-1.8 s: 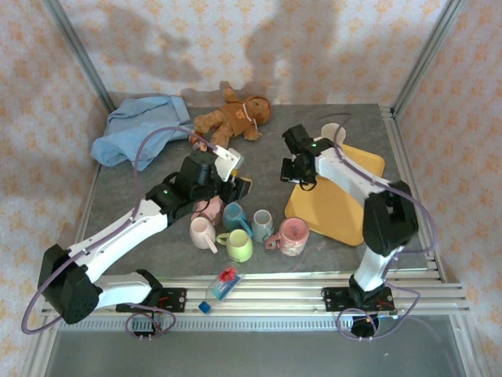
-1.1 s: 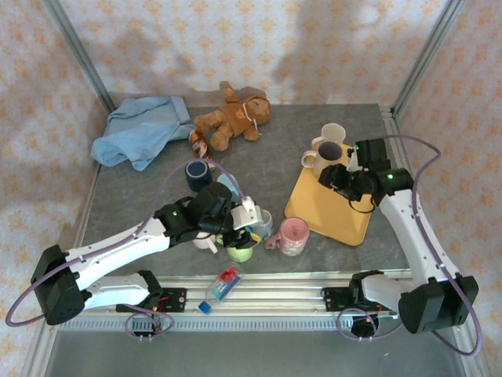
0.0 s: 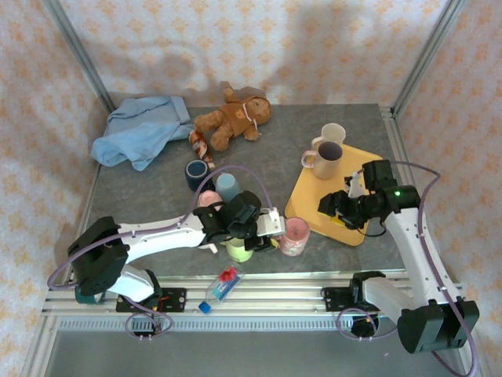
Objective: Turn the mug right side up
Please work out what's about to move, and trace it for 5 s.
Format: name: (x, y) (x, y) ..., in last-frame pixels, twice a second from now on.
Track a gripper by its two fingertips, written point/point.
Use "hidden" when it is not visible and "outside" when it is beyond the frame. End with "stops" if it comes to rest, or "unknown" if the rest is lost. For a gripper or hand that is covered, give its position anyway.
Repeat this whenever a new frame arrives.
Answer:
pink patterned mug: (291, 236) (291, 236) (291, 236) (291, 236) (292, 237) (294, 237) (295, 238) (296, 239) (294, 237) (296, 233) (297, 227)
robot's left gripper: (274, 228)/(276, 243) (275, 226)/(278, 240) (273, 226)/(275, 241) (275, 233)/(277, 246) (277, 232)/(279, 245) (280, 236)/(281, 247) (281, 236)/(282, 247) (281, 238)/(282, 244) (279, 238)/(280, 242) (282, 235)/(282, 239) (283, 229)/(283, 232)
robot's right gripper: (319, 211)/(331, 218) (318, 211)/(330, 219) (318, 211)/(330, 219) (318, 212)/(330, 220) (318, 213)/(330, 220) (319, 214)/(331, 221) (319, 214)/(331, 222) (320, 214)/(331, 222) (320, 214)/(331, 221) (323, 210)/(334, 218) (331, 198)/(340, 208)

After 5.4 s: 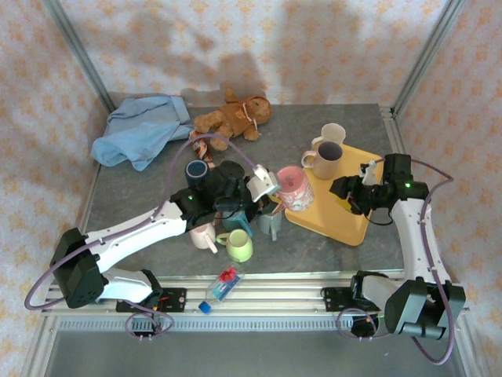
pink patterned mug: (293, 189) (293, 151) (288, 122) (277, 106) (273, 95) (273, 91) (274, 93) (275, 96) (278, 103) (295, 121) (337, 137)
robot's left gripper: (279, 197)/(280, 200) (282, 164)/(284, 167) (275, 132)/(278, 134) (267, 124)/(270, 126) (265, 112)/(268, 113) (265, 109)/(268, 110) (264, 109)/(266, 110) (262, 111)/(264, 112) (254, 114)/(263, 118) (251, 127)/(262, 134) (249, 140)/(263, 151)
robot's right gripper: (329, 191)/(337, 200) (322, 186)/(327, 191) (302, 179)/(304, 179) (286, 159)/(288, 159) (282, 137)/(281, 137) (276, 128)/(272, 129) (272, 118)/(268, 120) (271, 119)/(270, 120) (279, 126)/(279, 127) (303, 143)/(306, 144) (348, 154)/(352, 155)

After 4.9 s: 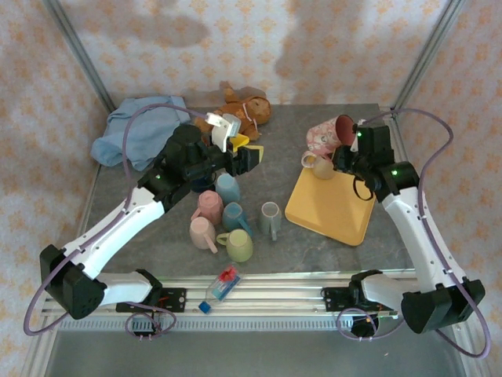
pink patterned mug: (331, 136) (355, 141) (362, 143) (358, 147) stops
robot's left gripper: (248, 138)/(262, 148) (250, 146)/(267, 159) (249, 147)/(267, 161) (249, 151)/(267, 165) (250, 153)/(267, 166) (250, 154)/(266, 167) (245, 158)/(262, 171) (244, 176)/(264, 185) (255, 202)/(273, 203) (268, 219)/(284, 220) (267, 225)/(279, 225)
robot's right gripper: (339, 155)/(343, 156) (366, 157)/(370, 157) (371, 152)/(376, 152) (367, 155)/(371, 155) (363, 158)/(367, 159) (358, 157)/(365, 157) (355, 154)/(369, 155) (356, 156)/(370, 160) (333, 185)/(345, 190) (329, 198)/(340, 205) (326, 202)/(338, 208)

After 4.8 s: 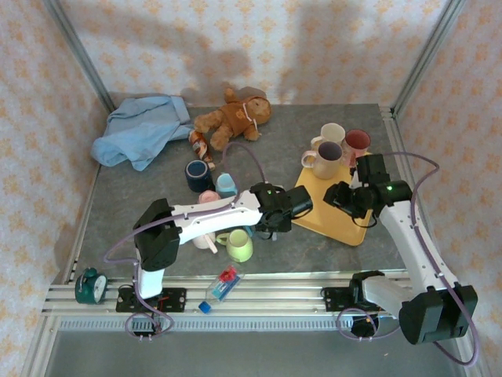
grey mug: (270, 219) (270, 219) (270, 219) hidden hidden hidden hidden hidden (267, 154) (255, 129) (242, 105)
robot's left gripper: (266, 223)/(279, 223) (268, 231)/(278, 231) (267, 230)/(275, 230) (267, 227)/(274, 226) (267, 225)/(274, 224) (267, 225)/(273, 224) (268, 227)/(271, 227) (273, 215)/(277, 215) (264, 167)/(268, 166) (249, 146)/(252, 146) (249, 124)/(251, 124)
robot's right gripper: (328, 199)/(339, 206) (325, 202)/(336, 208) (325, 202)/(336, 209) (325, 203)/(336, 210) (325, 203)/(337, 210) (325, 202)/(336, 210) (327, 202)/(338, 209) (325, 201)/(335, 208) (315, 179)/(320, 189) (293, 154)/(296, 164) (279, 134)/(280, 142)

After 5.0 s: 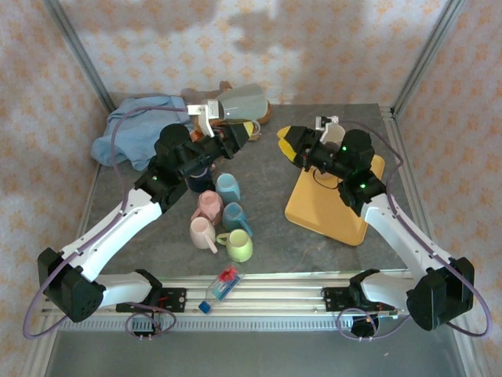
grey mug: (242, 105) (240, 100) (239, 96) (239, 95) (241, 99) (243, 102) (250, 108) (267, 118) (288, 129) (325, 142) hidden
robot's left gripper: (248, 124)/(250, 124) (247, 116)/(249, 116) (248, 115)/(249, 115) (249, 115)/(250, 115) (249, 114)/(250, 114) (249, 117)/(251, 117) (248, 127)/(256, 126) (245, 137)/(256, 136) (240, 145)/(253, 147) (242, 152)/(255, 154) (245, 153)/(258, 155)
robot's right gripper: (279, 133)/(280, 142) (269, 125)/(269, 132) (260, 117)/(259, 122) (254, 116)/(254, 120) (253, 118)/(253, 120) (256, 120)/(256, 121) (263, 125)/(264, 126) (277, 132)/(278, 133) (300, 145)/(301, 146) (334, 155)/(336, 155) (377, 165)/(379, 166)

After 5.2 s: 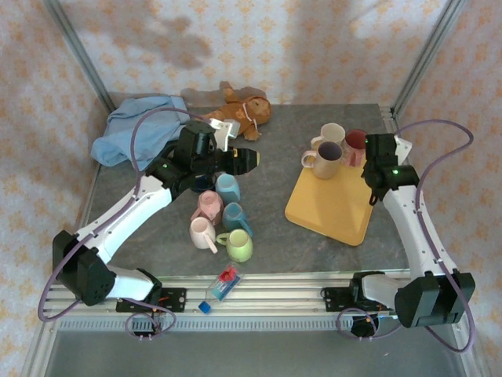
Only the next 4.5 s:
robot's left gripper: (245, 154)/(258, 156) (247, 157)/(260, 159) (249, 160)/(263, 163) (249, 160)/(263, 163) (249, 160)/(263, 163) (249, 160)/(263, 163) (248, 160)/(262, 163) (243, 159)/(258, 162) (227, 178)/(241, 189) (219, 200)/(224, 221)
robot's right gripper: (385, 171)/(387, 171) (387, 170)/(388, 171) (381, 166)/(383, 167) (378, 166)/(380, 167) (375, 165)/(380, 167) (372, 164)/(381, 167) (373, 162)/(382, 166) (378, 151)/(392, 158) (328, 162)/(341, 163) (307, 182)/(317, 179)

